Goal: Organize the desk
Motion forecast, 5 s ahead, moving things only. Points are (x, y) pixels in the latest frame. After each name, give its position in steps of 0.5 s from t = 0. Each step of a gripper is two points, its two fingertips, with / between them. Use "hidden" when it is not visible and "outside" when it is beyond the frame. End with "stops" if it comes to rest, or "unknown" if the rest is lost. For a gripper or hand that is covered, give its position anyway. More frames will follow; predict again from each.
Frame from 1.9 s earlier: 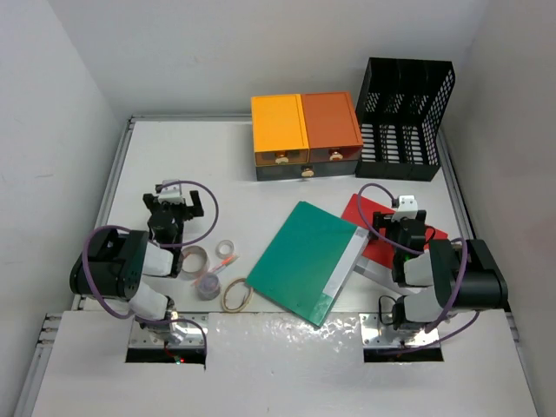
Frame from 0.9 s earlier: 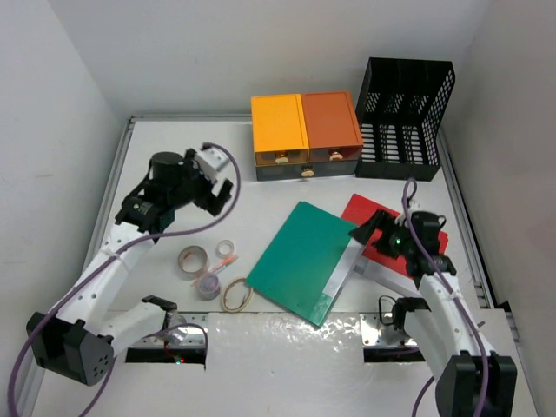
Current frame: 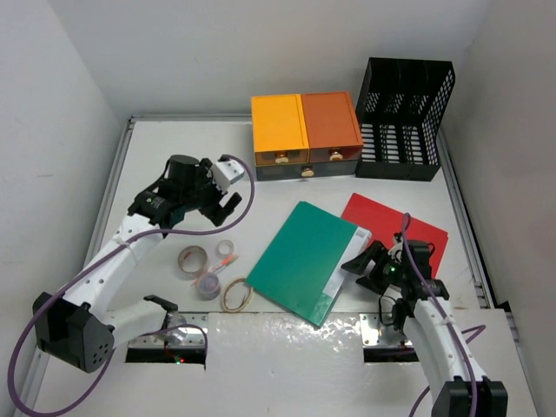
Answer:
green folder: (308, 262) (307, 262) (305, 259) (321, 228) (342, 204) (366, 171) (391, 137) (408, 104) (402, 77) (392, 85) (385, 93)
robot's left gripper: (217, 188)/(234, 210) (218, 189)/(236, 211) (222, 197)/(238, 218) (217, 194)/(235, 215) (213, 190)/(231, 210) (208, 186)/(228, 206) (201, 194)/(222, 212) (179, 194)/(203, 207) (168, 194)/(194, 203) stops
robot's right gripper: (342, 267)/(355, 280) (329, 267)/(340, 278) (334, 267)/(337, 270) (345, 237)/(349, 239) (358, 212)/(363, 212) (386, 199)/(392, 199) (414, 168)/(421, 169) (410, 118)/(418, 119) (404, 97)/(411, 97) (390, 102)/(397, 102) (385, 117)/(391, 117)

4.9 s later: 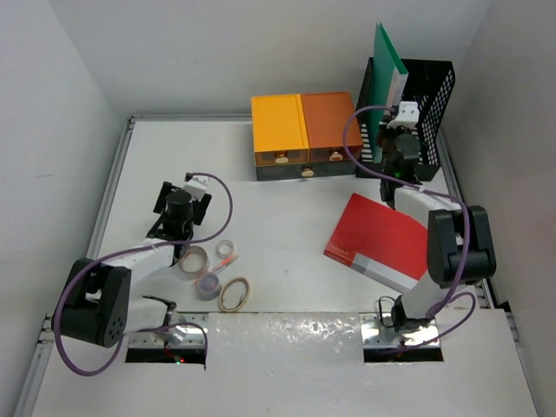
red folder: (386, 244) (386, 244) (386, 244) (386, 244) (386, 244) (386, 245) (388, 246) (394, 248) (394, 223) (394, 211) (392, 210)
robot's left gripper: (166, 196)/(192, 204) (167, 200)/(192, 208) (168, 200)/(193, 209) (197, 166)/(219, 178) (318, 211)/(325, 229) (329, 237)/(337, 246) (331, 252)/(338, 257) (339, 260)/(340, 261) (344, 233)/(345, 233) (347, 223)/(348, 224) (346, 219)/(347, 219)
robot's right gripper: (387, 117)/(393, 117) (382, 121)/(387, 121) (370, 135)/(396, 136) (381, 164)/(412, 170) (380, 208)/(411, 216) (385, 219)/(417, 229) (387, 223)/(419, 234) (379, 238)/(408, 249) (368, 221)/(397, 217) (351, 239)/(371, 218) (369, 228)/(384, 208)

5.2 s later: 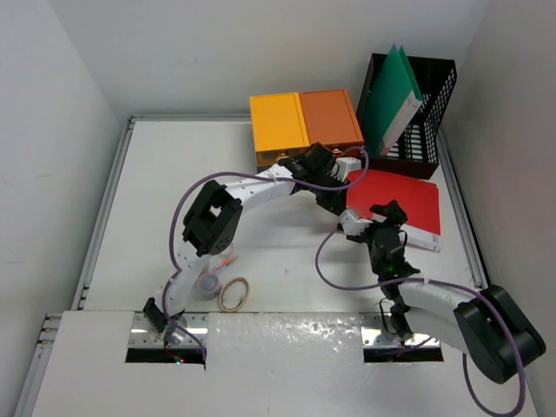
red folder: (392, 208) (392, 208) (393, 208) (395, 208) (397, 206) (396, 207) (395, 207) (395, 209) (397, 217) stops
robot's left gripper: (345, 216)/(346, 217) (344, 217)/(345, 217) (346, 215)/(347, 216) (347, 214)/(347, 215) (348, 211)/(349, 212) (347, 212)/(348, 212) (347, 212)/(347, 212) (344, 209)/(349, 213) (332, 178)/(349, 196) (325, 163)/(344, 183) (283, 150)/(303, 170)
robot's right gripper: (374, 219)/(391, 201) (375, 213)/(394, 196) (365, 224)/(383, 203) (365, 243)/(381, 220) (373, 223)/(388, 204) (374, 223)/(388, 204) (380, 225)/(385, 216) (381, 225)/(383, 222) (379, 228)/(382, 224) (379, 225)/(383, 222) (378, 216)/(382, 213)

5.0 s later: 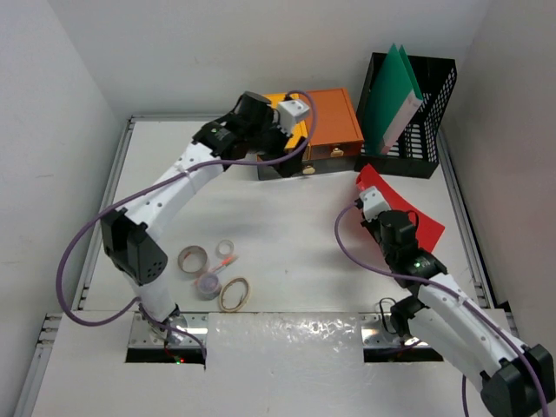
red folder: (397, 219) (392, 208) (399, 195) (419, 173) (439, 156) (441, 129) (432, 112) (425, 84) (422, 70) (422, 63) (426, 61)
robot's left gripper: (283, 150)/(303, 170) (264, 151)/(286, 171) (259, 149)/(281, 168) (239, 144)/(263, 164) (230, 144)/(255, 162) (212, 143)/(238, 161) (207, 146)/(234, 163) (203, 147)/(230, 163) (194, 138)/(222, 153) (186, 132)/(216, 147) (185, 131)/(215, 146)
robot's right gripper: (378, 216)/(382, 213) (385, 200)/(390, 199) (395, 190)/(400, 189) (423, 162)/(429, 162) (436, 143)/(442, 143) (442, 110)/(448, 109) (437, 95)/(442, 95) (430, 69)/(435, 68) (429, 66)/(434, 66) (436, 53)/(441, 52) (441, 48)/(446, 47)

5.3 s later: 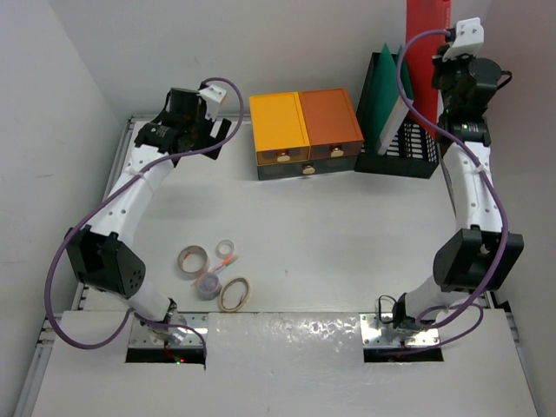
red folder: (427, 60) (439, 61) (433, 63) (427, 65) (420, 78) (415, 88) (415, 88) (416, 83) (416, 84) stops
robot's right gripper: (442, 53)/(447, 52) (451, 49)/(456, 48) (449, 51)/(454, 50) (436, 59)/(441, 59) (425, 79)/(429, 79) (418, 96)/(421, 96) (419, 95)/(423, 95) (422, 88)/(426, 88) (414, 94)/(423, 94) (421, 70)/(440, 71) (422, 58)/(438, 60)

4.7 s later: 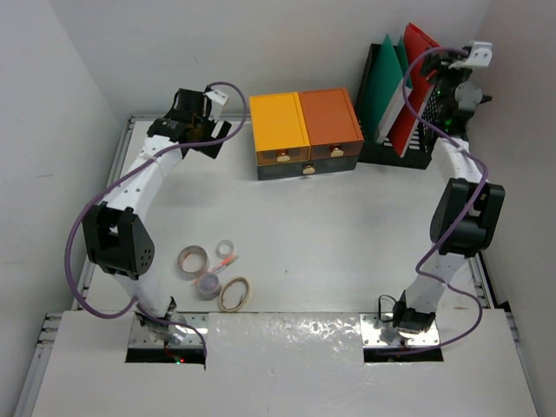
red folder: (415, 88) (415, 88) (417, 79) (420, 69) (414, 84) (411, 100) (415, 100) stops
robot's left gripper: (185, 133)/(213, 148) (182, 137)/(210, 151) (183, 137)/(211, 151) (183, 137)/(211, 151) (182, 137)/(210, 151) (182, 137)/(210, 151) (185, 134)/(212, 149) (202, 133)/(227, 149) (246, 153)/(265, 173) (246, 143)/(264, 160) (248, 140)/(266, 157)
robot's right gripper: (430, 47)/(449, 48) (423, 64)/(431, 64) (426, 65)/(427, 65) (436, 51)/(437, 51) (423, 72)/(423, 72) (416, 97)/(417, 97) (420, 88)/(448, 91) (432, 88)/(462, 93) (353, 138)/(375, 137) (334, 150)/(351, 149) (327, 148)/(346, 147)

